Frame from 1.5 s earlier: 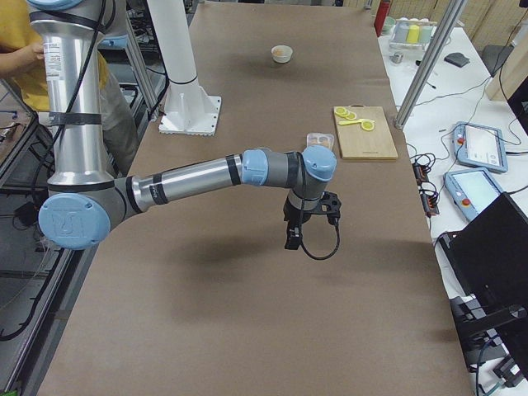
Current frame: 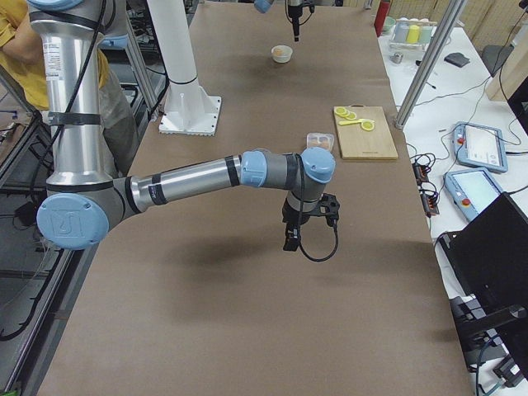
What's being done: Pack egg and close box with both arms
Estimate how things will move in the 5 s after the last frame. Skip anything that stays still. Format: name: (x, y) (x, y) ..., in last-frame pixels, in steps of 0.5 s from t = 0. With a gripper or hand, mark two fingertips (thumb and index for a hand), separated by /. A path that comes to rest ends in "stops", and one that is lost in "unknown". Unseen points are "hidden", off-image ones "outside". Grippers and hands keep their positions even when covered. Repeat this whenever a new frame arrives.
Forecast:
robot's left gripper: (295, 37)/(296, 45) (291, 41)/(292, 48) (288, 42)/(289, 50) (285, 46)/(287, 53) (284, 48)/(286, 55) (283, 47)/(286, 54) (283, 48)/(288, 54) (282, 50)/(287, 57) (279, 50)/(284, 56) stops

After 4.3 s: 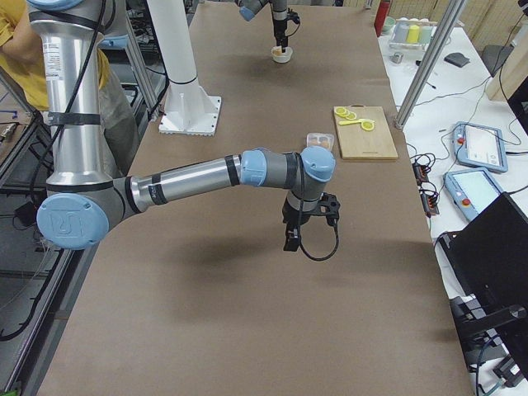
brown egg: (279, 53) (279, 53) (278, 52) (278, 52) (278, 52) (278, 53) (278, 53) (278, 53) (277, 53) (288, 51) (298, 57)
robot's left gripper: (278, 50)/(283, 56) (278, 51)/(282, 57) (276, 53)/(281, 59) (276, 54)/(280, 60) (277, 55)/(281, 61) (277, 56)/(280, 60) (275, 58)/(278, 62) (274, 59)/(277, 63) (275, 56)/(277, 59) (284, 53)/(287, 57) (296, 58)/(300, 62)

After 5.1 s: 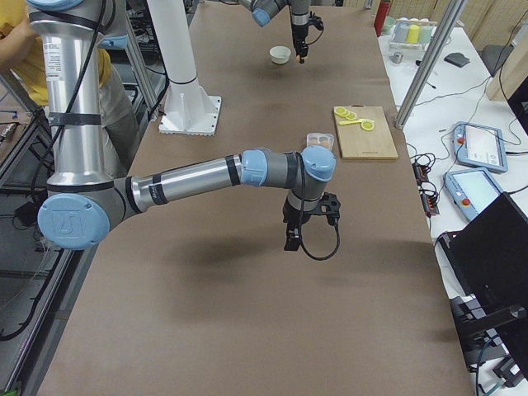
brown egg: (300, 59) (304, 74) (310, 85) (316, 94) (320, 104) (319, 111) (320, 116) (321, 121) (321, 125) stops
human hand: (35, 18)/(40, 21) (26, 12)/(32, 14) (24, 9)/(30, 13) (23, 6)/(29, 13) (22, 4)/(28, 12) (21, 5)/(28, 12) (22, 6)/(28, 13) stops
robot's left gripper: (298, 61)/(301, 65) (300, 77)/(302, 81) (307, 93)/(309, 97) (314, 100)/(314, 104) (318, 106)/(316, 110) (316, 116)/(313, 120) (316, 123)/(312, 128) (317, 126)/(313, 132) stops

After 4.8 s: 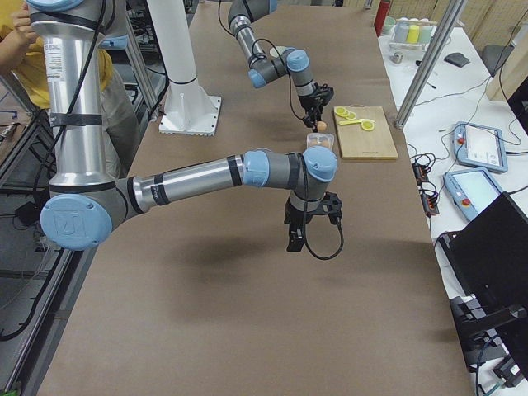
brown egg: (321, 126) (320, 127) (318, 129) (314, 136) (314, 136) (314, 136) (314, 136) (314, 136) (314, 136) (314, 136) hidden
human hand: (25, 6)/(31, 14) (25, 6)/(31, 14) (25, 7)/(31, 14) (24, 7)/(31, 15) (24, 13)/(30, 19) (28, 21)/(35, 27) (31, 26)/(39, 33) outside outside outside outside
robot's left gripper: (320, 127)/(316, 134) (318, 129)/(314, 135) (319, 127)/(313, 136) (321, 123)/(314, 134) (326, 96)/(319, 107) (332, 60)/(327, 68) (331, 33)/(329, 41) (322, 17)/(321, 24) (318, 3)/(318, 9) outside/(315, 6) outside/(314, 5)
robot's right gripper: (287, 225)/(290, 250) (288, 224)/(291, 250) (288, 224)/(291, 250) (287, 225)/(290, 250) (288, 224)/(291, 249) (288, 223)/(291, 249) (288, 222)/(291, 247) (288, 220)/(292, 245) (288, 220)/(292, 245) (290, 214)/(294, 238) (300, 189)/(303, 208)

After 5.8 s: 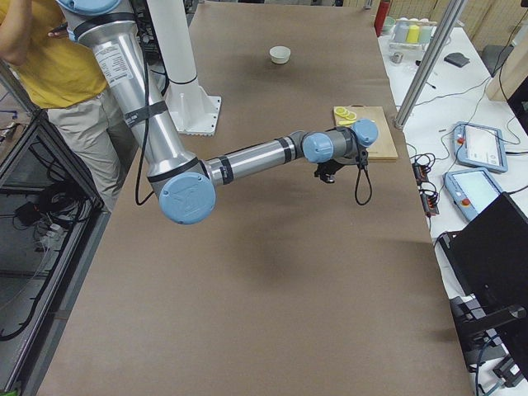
robot's right gripper: (316, 176)/(316, 178) (319, 161)/(319, 161) (321, 155)/(321, 155) (321, 148)/(321, 148) (325, 140)/(325, 140) (335, 141)/(336, 145) (340, 159)/(345, 178) (344, 186)/(348, 208) (334, 213)/(338, 238) (318, 238)/(321, 264) (310, 243)/(313, 269)

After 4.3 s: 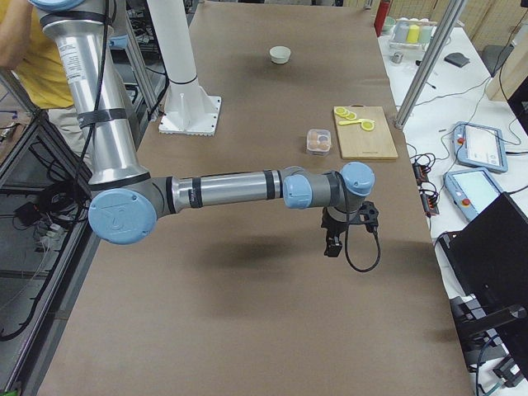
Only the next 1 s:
robot's right gripper: (324, 229)/(327, 254) (313, 243)/(315, 269) (310, 240)/(312, 266)

